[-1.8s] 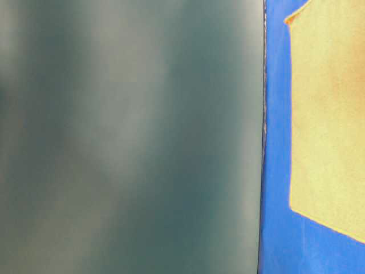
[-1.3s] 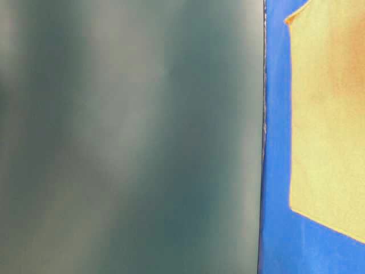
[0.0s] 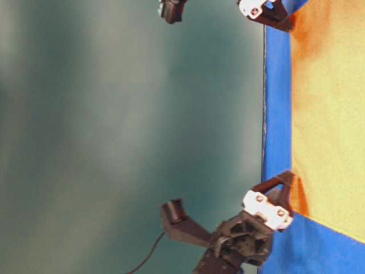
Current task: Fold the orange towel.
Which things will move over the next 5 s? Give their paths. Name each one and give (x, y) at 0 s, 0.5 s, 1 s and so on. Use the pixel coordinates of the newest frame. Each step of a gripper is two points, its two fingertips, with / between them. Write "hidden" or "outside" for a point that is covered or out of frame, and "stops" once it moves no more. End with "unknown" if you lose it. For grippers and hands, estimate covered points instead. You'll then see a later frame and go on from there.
orange towel: (330, 114) (330, 114) (326, 115) (315, 117) (322, 118) (339, 123) (349, 118) (349, 113) (349, 121) (347, 122) (338, 125)
left gripper: (293, 173)/(287, 172) (294, 178)/(290, 177) (285, 181)/(282, 180) (261, 183)/(258, 181) (283, 192)/(279, 190) (325, 203)/(319, 200) (357, 215)/(353, 209) (351, 227)/(336, 213) (325, 235)/(288, 212) (323, 215)/(293, 206) (311, 211)/(290, 204)
right gripper: (292, 27)/(288, 30) (291, 26)/(288, 29) (281, 25)/(279, 28) (259, 24)/(256, 27) (262, 21)/(259, 23) outside outside outside outside outside outside

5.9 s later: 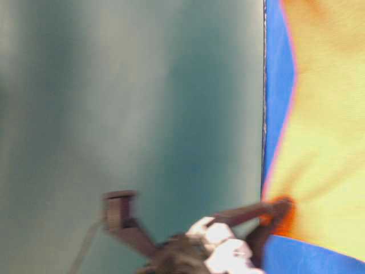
orange towel: (322, 131) (306, 117) (290, 103) (276, 77) (275, 41) (266, 22) (271, 33) (291, 66) (310, 99) (317, 109) (324, 118)
left gripper: (290, 204)/(284, 201) (264, 171)/(258, 168) (238, 138)/(231, 135) (219, 86)/(212, 82) (227, 18)/(220, 14) outside outside outside (364, 92)/(364, 88) (298, 158)/(296, 154) (230, 226)/(226, 221)
right gripper: outside outside outside (216, 56)/(213, 59) (215, 87)/(212, 90) outside outside outside (238, 132)/(235, 135) (225, 95)/(219, 99) (212, 58)/(203, 63)

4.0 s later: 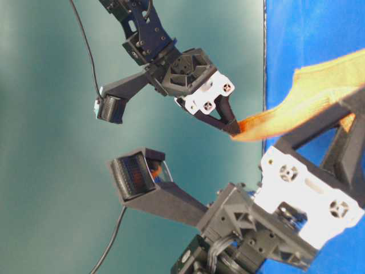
orange towel: (311, 100) (318, 109) (324, 118) (328, 123) (328, 123) (328, 123) (329, 123) (330, 123) (329, 123) (322, 121) (311, 119)
left gripper: (364, 92)/(364, 88) (297, 160)/(295, 155) (229, 227)/(224, 222) (186, 269)/(180, 264) (184, 269)/(178, 266) (202, 196)/(196, 192) (278, 160)/(274, 157) (302, 162)/(299, 158) (298, 163)/(295, 161) (284, 162)/(281, 160) (260, 166)/(257, 164)
right gripper: (238, 132)/(235, 135) (225, 95)/(219, 98) (211, 58)/(203, 62) (203, 33)/(194, 38) (204, 28)/(195, 34) (218, 65)/(215, 68) (276, 86)/(273, 89) (303, 85)/(300, 88) (300, 86)/(297, 89) (284, 83)/(281, 85) (261, 80)/(258, 83)

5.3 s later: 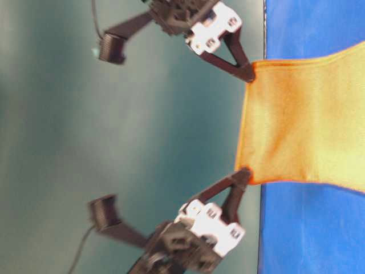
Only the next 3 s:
orange towel: (305, 121) (308, 119) (339, 120) (345, 117) (345, 115) stops
left gripper: (250, 171)/(246, 168) (259, 180)/(253, 176) (347, 193)/(345, 189) (364, 200)/(364, 191) (308, 235)/(291, 217) outside outside
right gripper: (253, 78)/(250, 81) (266, 64)/(262, 68) (348, 53)/(348, 57) (364, 42)/(364, 47) (302, 38)/(292, 46) outside outside

